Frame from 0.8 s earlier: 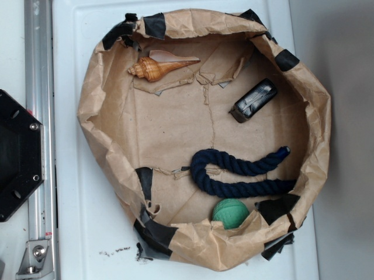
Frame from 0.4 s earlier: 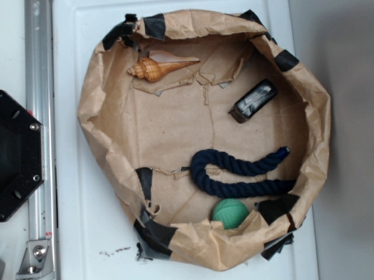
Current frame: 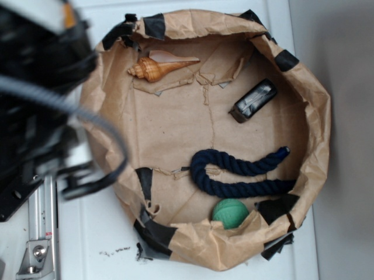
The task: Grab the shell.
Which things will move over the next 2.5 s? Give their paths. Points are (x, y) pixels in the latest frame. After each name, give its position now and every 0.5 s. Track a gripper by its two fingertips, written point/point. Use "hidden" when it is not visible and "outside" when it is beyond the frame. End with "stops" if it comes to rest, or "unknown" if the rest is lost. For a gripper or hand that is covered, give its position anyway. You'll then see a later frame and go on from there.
black robot gripper: (79, 140)/(65, 64) (113, 123)/(103, 54) (147, 105)/(140, 44) (158, 94)/(155, 41) (162, 88)/(158, 43) (163, 79)/(162, 50)

